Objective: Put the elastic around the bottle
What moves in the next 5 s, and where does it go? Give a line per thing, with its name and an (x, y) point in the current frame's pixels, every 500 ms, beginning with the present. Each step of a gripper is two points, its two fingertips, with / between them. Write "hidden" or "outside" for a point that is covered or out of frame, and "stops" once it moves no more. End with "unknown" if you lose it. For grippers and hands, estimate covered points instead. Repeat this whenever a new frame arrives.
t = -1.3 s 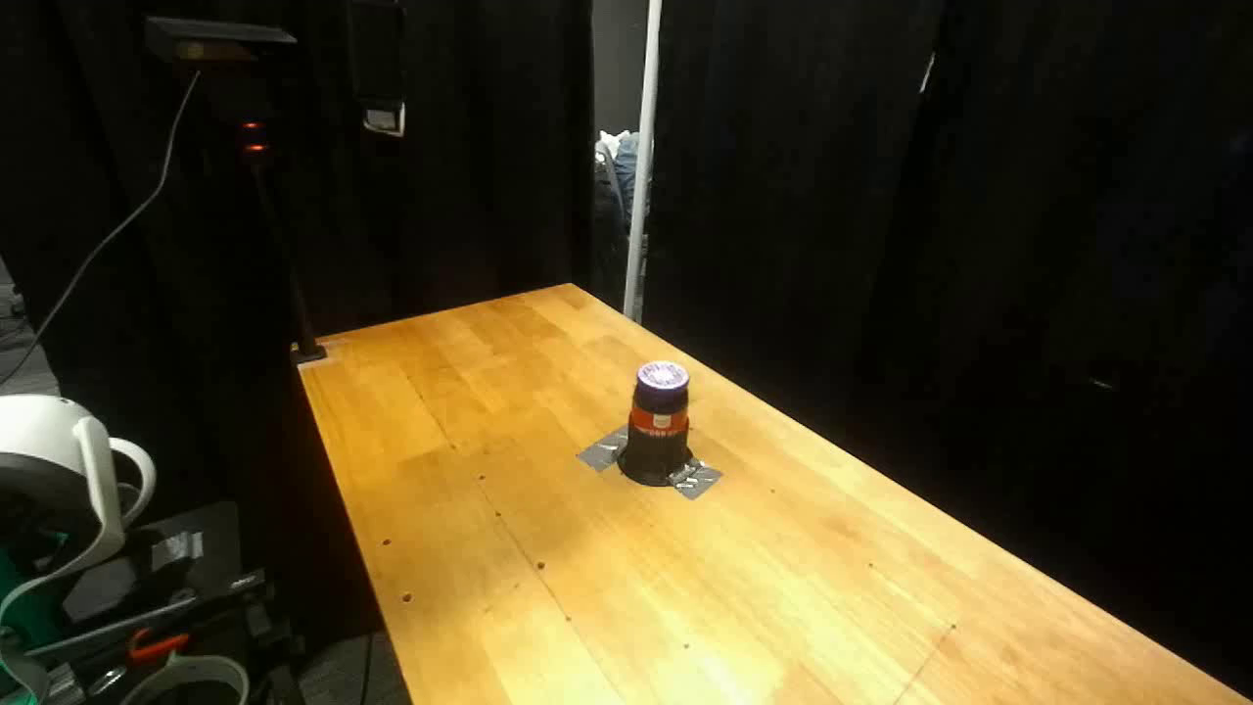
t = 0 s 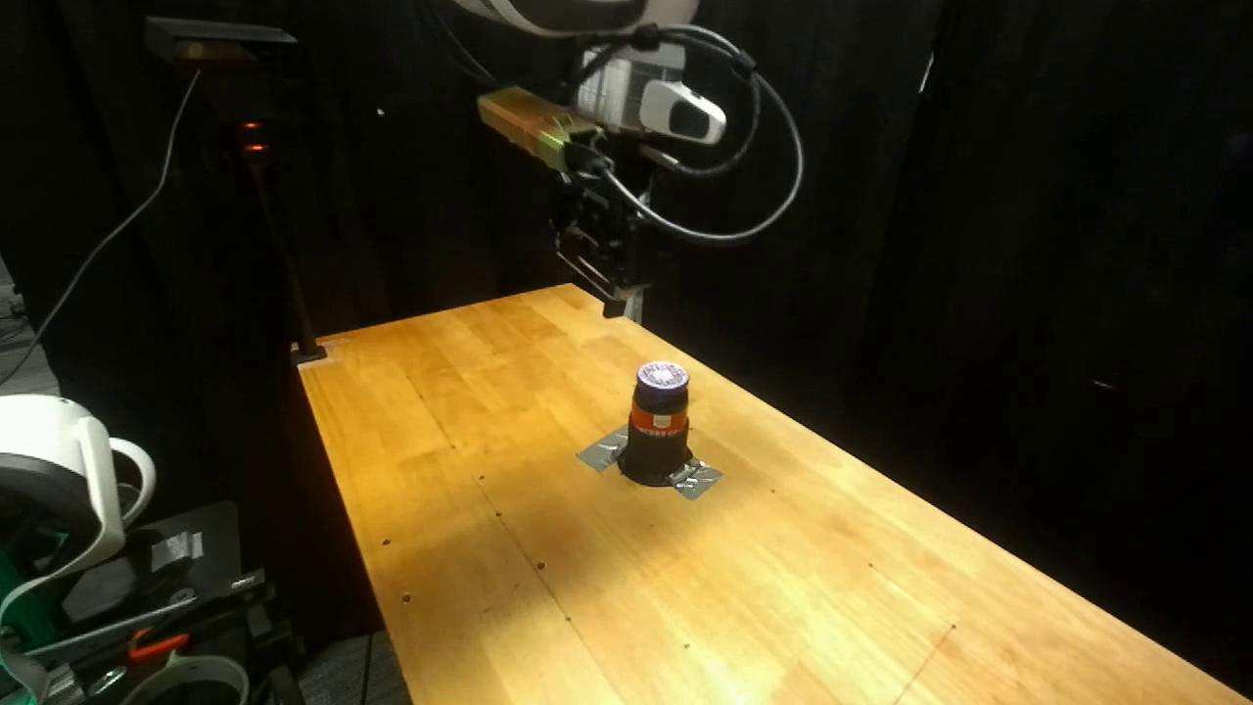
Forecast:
thin rubber band: (591, 290) (634, 326) (668, 357) (673, 375) (663, 384) (655, 391) (650, 398) (645, 404) stops
gripper: (612, 314)/(567, 275) (675, 365)/(628, 330) (695, 382)/(646, 352) (700, 399)/(652, 370) (683, 412)/(636, 381) (674, 418)/(628, 387) (656, 426)/(613, 393) (637, 431)/(616, 414) (617, 436)/(609, 431) (621, 431)/(613, 426) (604, 416)/(596, 411)

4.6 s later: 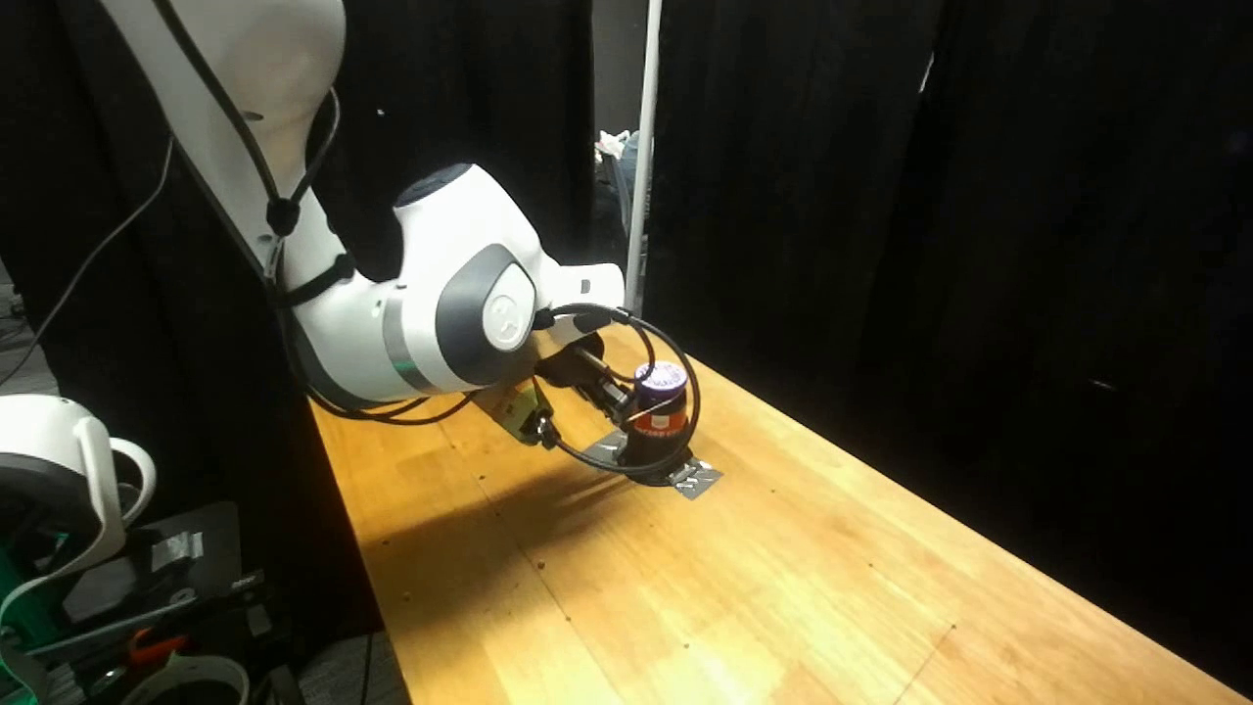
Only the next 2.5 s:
gripper: (624, 424)/(616, 419) (598, 418)/(590, 412) (591, 414)/(586, 408) (593, 402)/(589, 396) (594, 394)/(591, 389) (637, 389)/(624, 378)

